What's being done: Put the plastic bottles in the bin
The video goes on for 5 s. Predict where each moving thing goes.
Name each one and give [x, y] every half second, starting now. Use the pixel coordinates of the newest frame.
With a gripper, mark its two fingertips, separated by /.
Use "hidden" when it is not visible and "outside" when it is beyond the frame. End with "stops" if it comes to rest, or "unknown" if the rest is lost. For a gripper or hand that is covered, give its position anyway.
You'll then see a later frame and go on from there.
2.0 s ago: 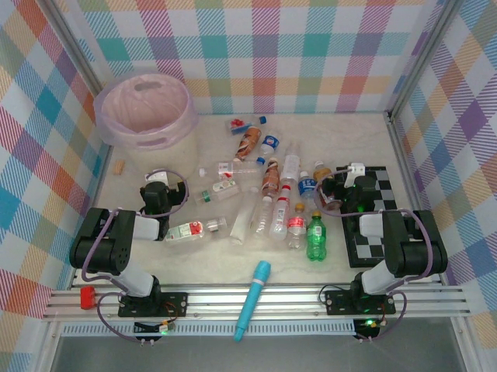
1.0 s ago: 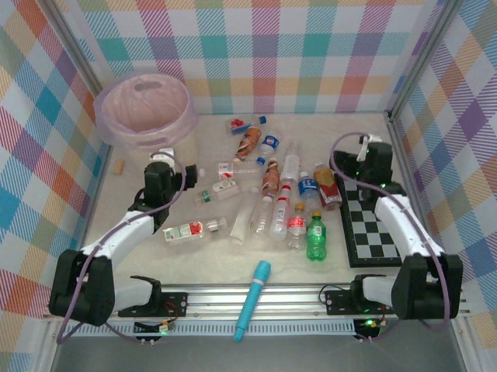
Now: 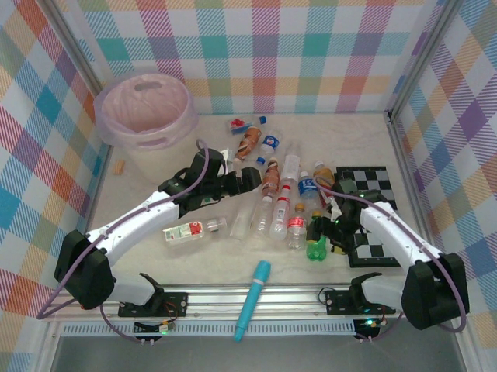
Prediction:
green bottle with yellow cap: [316, 236] [321, 238] [312, 212] [295, 189] [278, 179] [279, 162] [203, 107] [147, 84] [154, 111] hidden hidden
robot's left gripper: [237, 186]/[259, 179] [237, 186]/[259, 179] [247, 183]/[267, 175] [276, 185]/[290, 177] [281, 182]/[290, 176] [279, 162]/[289, 158] [200, 107]/[212, 100] [139, 87]/[154, 79] [148, 114]/[162, 109] [157, 135]/[170, 132] [155, 138]/[177, 133]
robot's right gripper: [310, 242]/[331, 250] [311, 248]/[329, 256] [311, 226]/[324, 231] [280, 197]/[287, 198] [272, 195]/[279, 196] [272, 188]/[286, 186] [282, 190]/[300, 187] [293, 192]/[317, 193] [304, 197]/[330, 202] [317, 195]/[345, 202] [324, 196]/[343, 199]

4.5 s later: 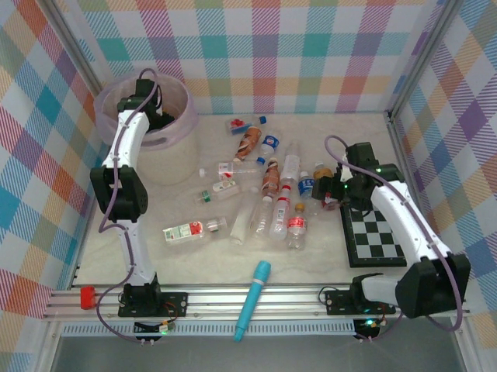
bottle with gold and red label: [327, 187] [327, 187] [327, 187] [327, 187] [317, 175] [289, 171] [273, 171] [272, 162] [221, 120] hidden hidden
robot's left gripper: [156, 135]/[170, 132] [155, 137]/[177, 133] [147, 124]/[174, 119] [126, 106]/[159, 100] [184, 155]/[208, 149] [252, 170]/[268, 163] [273, 172]/[283, 167] [274, 168]/[284, 165] [224, 113]/[234, 109] [140, 81]/[151, 73] [146, 113]/[159, 108]
robot's right gripper: [317, 195]/[344, 202] [324, 196]/[343, 199] [323, 191]/[343, 193] [320, 197]/[338, 200] [319, 190]/[335, 193] [285, 189]/[295, 185] [278, 188]/[286, 183] [277, 189]/[293, 181] [294, 186]/[315, 182] [299, 204]/[322, 205] [300, 206]/[324, 209]

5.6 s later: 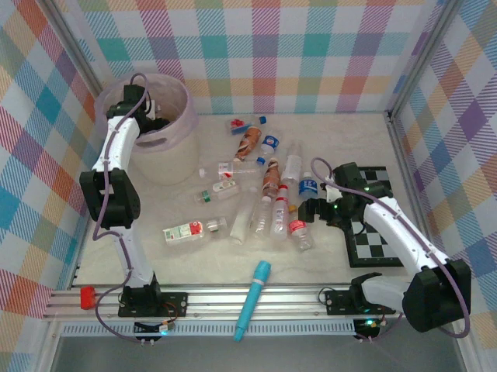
clear bottle with red label and yellow cap: [299, 229] [299, 229] [300, 227] [294, 210] [273, 177] [258, 171] [252, 165] [224, 137] [162, 101] [148, 105] hidden
robot's left gripper: [155, 138]/[169, 135] [151, 137]/[175, 132] [130, 103]/[160, 98] [158, 141]/[189, 137] [233, 165]/[252, 160] [257, 170]/[270, 166] [256, 169]/[268, 166] [222, 128]/[235, 125] [127, 83]/[144, 76] [151, 116]/[165, 111] [160, 133]/[178, 130]
robot's right gripper: [301, 218]/[326, 223] [296, 232]/[318, 237] [295, 240]/[313, 244] [296, 225]/[310, 228] [267, 196]/[276, 195] [253, 191]/[260, 188] [252, 193]/[264, 187] [275, 191]/[294, 183] [283, 198]/[304, 194] [286, 199]/[308, 196] [297, 194]/[320, 197]

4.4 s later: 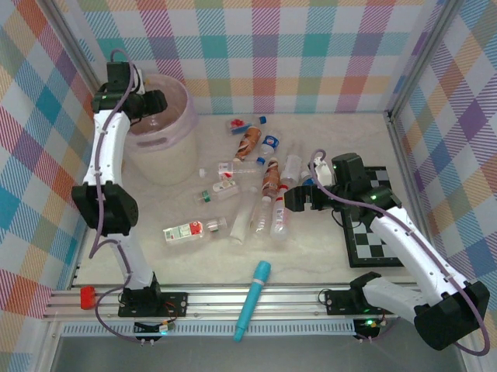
clear bottle with blue label and white cap: [313, 193] [313, 193] [313, 193] [313, 193] [311, 190] [306, 182] [294, 179] [281, 176] [281, 173] [242, 132] [201, 116]
robot's left gripper: [146, 108]/[161, 103] [161, 133]/[176, 130] [157, 133]/[182, 129] [137, 105]/[166, 100] [172, 142]/[198, 136] [224, 171]/[241, 161] [268, 178]/[282, 169] [277, 175]/[287, 169] [277, 173]/[287, 168] [244, 135]/[256, 130] [149, 87]/[163, 79]
robot's right gripper: [285, 199]/[306, 195] [293, 195]/[316, 196] [307, 196]/[334, 198] [309, 198]/[335, 196] [310, 204]/[327, 204] [298, 198]/[311, 198] [277, 198]/[283, 195] [272, 194]/[278, 192] [271, 195]/[283, 188] [292, 186]/[310, 183] [295, 190]/[316, 191]

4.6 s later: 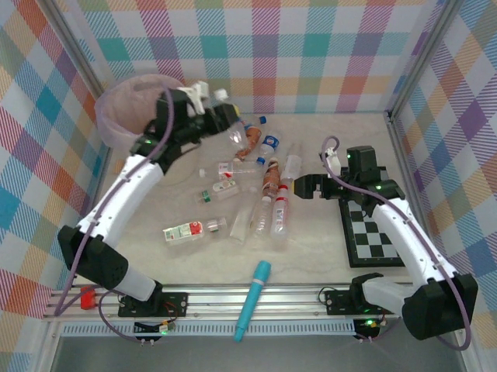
clear bottle with blue label and white cap: [232, 122] [193, 114] [155, 107] hidden hidden hidden hidden hidden hidden hidden hidden
clear bottle with white label: [292, 164] [292, 164] [292, 164] [292, 164] [292, 164] [292, 164] [292, 164] [292, 164] [291, 163] [284, 157] [272, 169]
robot's left gripper: [224, 117]/[236, 112] [142, 86]/[156, 78] [151, 110]/[166, 105] [163, 137]/[177, 134] [162, 142]/[182, 138] [156, 130]/[181, 126] [129, 113]/[160, 109] [163, 151]/[193, 148] [205, 193]/[231, 189] [226, 180]/[249, 174] [253, 172]/[270, 162]
robot's right gripper: [293, 187]/[312, 186] [296, 192]/[317, 193] [299, 197]/[321, 198] [299, 197]/[321, 198] [302, 195]/[325, 199] [306, 193]/[330, 200] [297, 173]/[320, 184] [286, 170]/[305, 182] [287, 174]/[300, 182] [286, 178]/[298, 180] [272, 193]/[280, 191]

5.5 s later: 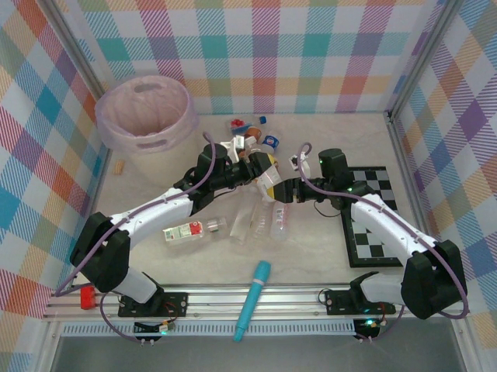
clear bottle with white label: [263, 170] [262, 163] [198, 105] [146, 95] [156, 110] [159, 116] hidden [165, 126] stops
clear bottle with red cap: [280, 213] [280, 213] [280, 213] [280, 213] [280, 213] [280, 213] [280, 213] [280, 213] [280, 213] [284, 208] [287, 203]
robot's left gripper: [265, 168]/[273, 162] [262, 160]/[271, 154] [195, 101]/[207, 94] [137, 92]/[151, 83] [149, 120]/[164, 114] [154, 127]/[170, 123] [154, 131]/[178, 126] [131, 100]/[160, 95] [116, 117]/[149, 110] [190, 180]/[215, 176] [210, 190]/[233, 184]
robot's right gripper: [269, 193]/[277, 191] [276, 184]/[292, 180] [288, 184]/[309, 183] [289, 189]/[310, 188] [290, 190]/[312, 189] [290, 190]/[312, 190] [292, 189]/[314, 189] [294, 197]/[316, 200] [277, 219]/[296, 223] [275, 220]/[291, 224] [281, 218]/[293, 221]

